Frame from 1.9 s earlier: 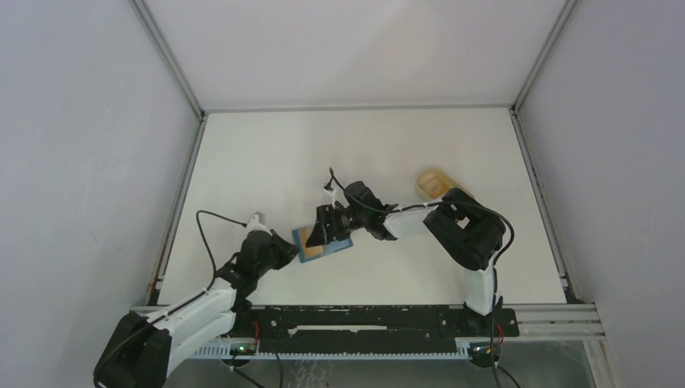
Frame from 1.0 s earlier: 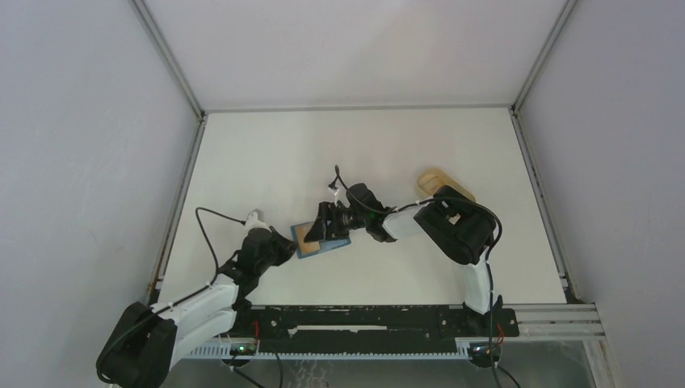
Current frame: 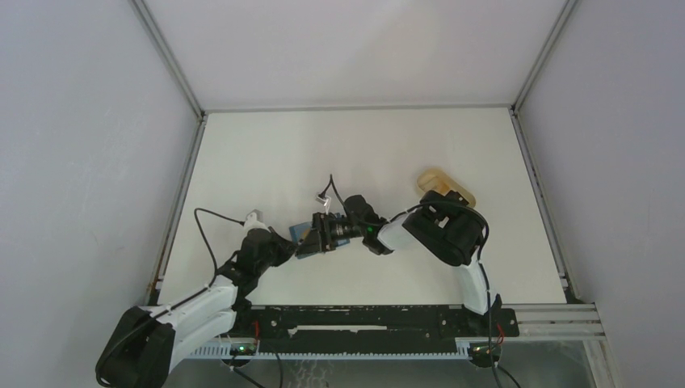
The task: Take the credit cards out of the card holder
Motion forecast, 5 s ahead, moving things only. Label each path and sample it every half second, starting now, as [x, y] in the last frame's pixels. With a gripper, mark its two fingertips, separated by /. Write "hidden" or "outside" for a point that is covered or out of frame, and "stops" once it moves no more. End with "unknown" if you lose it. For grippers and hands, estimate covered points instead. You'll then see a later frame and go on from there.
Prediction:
gold card with black stripe: [308, 238] [319, 238] [324, 241] [321, 245] [321, 245] [325, 242] [333, 226] [383, 206] [433, 186] stops
robot's right gripper: [296, 251]/[303, 251] [305, 241]/[318, 236] [312, 251]/[333, 234] [313, 251]/[333, 231] [313, 249]/[328, 233] [314, 247]/[326, 234] [320, 229]/[333, 218] [377, 179]/[393, 181] [433, 169]/[445, 180] [430, 179]/[442, 190] [431, 176]/[447, 191]

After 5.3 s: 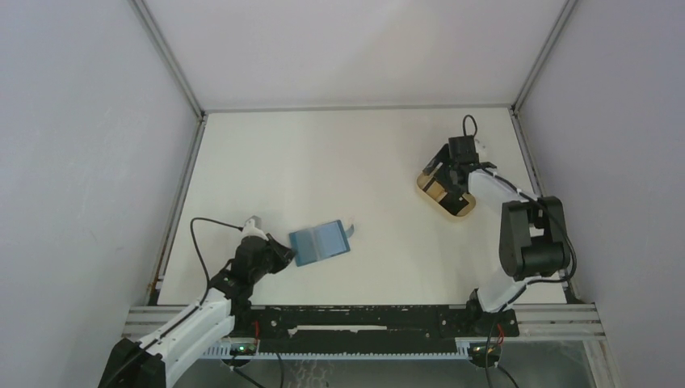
blue card holder: [319, 243] [309, 228] [309, 208] [313, 197] [322, 187] [326, 185] [326, 183] [325, 182] [326, 184] [325, 188] [315, 188]
robot's left gripper: [294, 252]/[294, 252] [289, 230]/[289, 230] [292, 204]/[292, 204] [303, 191]/[303, 191] [304, 187]/[304, 187] [307, 185]/[307, 185] [308, 184]/[308, 184] [309, 183]/[309, 183] [307, 183]/[307, 183] [299, 184]/[299, 184] [298, 184]/[298, 184]
robot's right gripper: [426, 173]/[445, 188] [372, 169]/[398, 172] [355, 204]/[374, 195] [345, 205]/[342, 194] [343, 202]/[334, 193] [335, 199]/[327, 190] [334, 196]/[325, 186] [331, 195]/[321, 185] [330, 198]/[320, 187] [328, 195]/[324, 191] [321, 200]/[318, 194]

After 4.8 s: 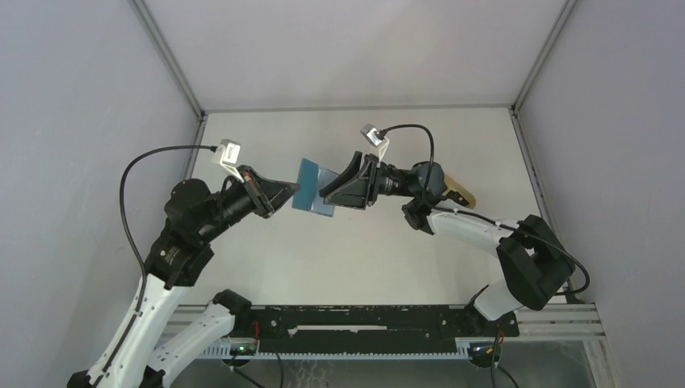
robot's right gripper: [324, 199]/[319, 192] [318, 198]/[315, 193] [316, 195]/[314, 190] [312, 194]/[310, 191] [312, 193]/[312, 193] [311, 194]/[311, 194] [319, 187]/[316, 183] [318, 186]/[316, 182] [315, 191]/[312, 186] [316, 187]/[313, 183] [315, 183]/[314, 182]

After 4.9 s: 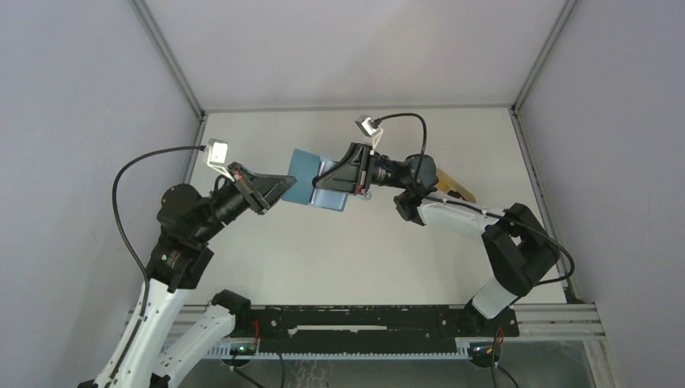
blue card holder: [318, 180] [317, 180] [316, 180] [313, 184] [306, 185] [306, 187] [318, 205] [322, 219] [320, 214] [314, 222] [314, 222]
black credit card: hidden hidden hidden hidden [311, 191] [357, 198] [422, 176] [457, 179] [459, 186] [460, 197] [457, 203]
robot's left gripper: [295, 176]/[295, 176] [296, 177]/[296, 177] [293, 177]/[293, 177] [290, 179]/[290, 179] [286, 180]/[286, 180] [287, 181]/[287, 181] [303, 198]/[303, 198] [309, 208]/[309, 208] [303, 205]/[303, 205] [291, 209]/[303, 206] [285, 209]/[303, 203]
robot's right gripper: [316, 183]/[314, 182] [313, 182]/[312, 181] [312, 181]/[312, 181] [311, 184]/[311, 184] [317, 189]/[317, 189] [366, 200]/[366, 200] [434, 181]/[434, 181] [461, 184]/[461, 184] [462, 190]/[462, 190] [464, 199]/[464, 199] [461, 206]/[461, 206]

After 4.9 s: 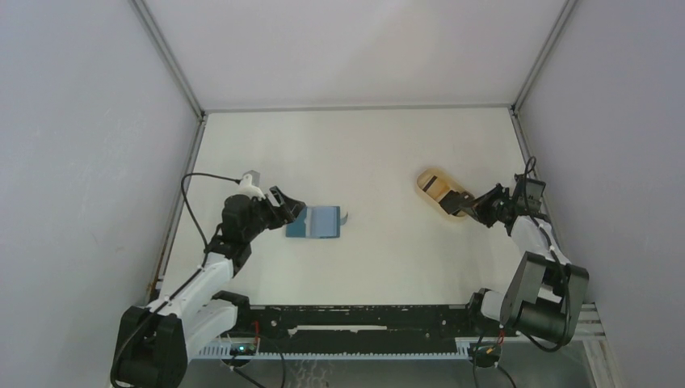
robot's left gripper: [286, 209]/[303, 203] [285, 209]/[303, 203] [286, 208]/[304, 202] [282, 206]/[302, 200] [264, 190]/[286, 181] [257, 206]/[280, 194] [271, 221]/[291, 209] [278, 218]/[297, 207] stops
robot's right gripper: [461, 206]/[461, 206] [466, 206]/[466, 206] [466, 205]/[467, 208] [477, 182]/[485, 194] [424, 171]/[450, 177] [375, 193]/[402, 190] [343, 206]/[360, 204] [341, 219]/[346, 219] [344, 215]/[355, 214] [347, 214]/[353, 214] [351, 213]/[351, 213]

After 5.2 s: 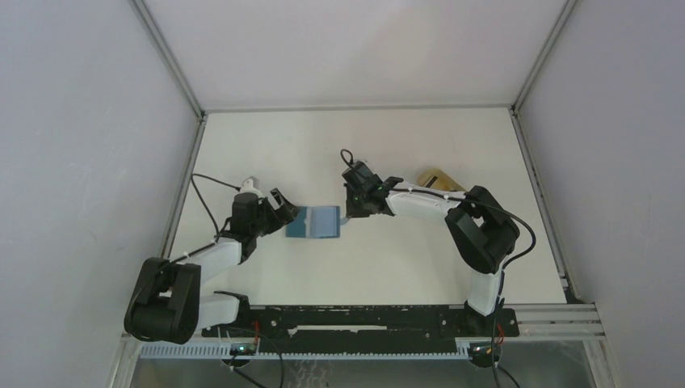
blue card holder: [314, 222] [310, 222] [310, 222] [310, 222] [311, 222] [313, 222] [322, 221] [336, 221] stops
robot's left gripper: [278, 219]/[298, 209] [287, 213]/[304, 204] [294, 202]/[308, 195] [268, 216]/[287, 204] [279, 221]/[295, 209] [288, 219]/[302, 207] [302, 212]/[315, 203] [323, 215]/[332, 204] [328, 208]/[334, 197] [335, 220]/[343, 208] [333, 228]/[341, 214]

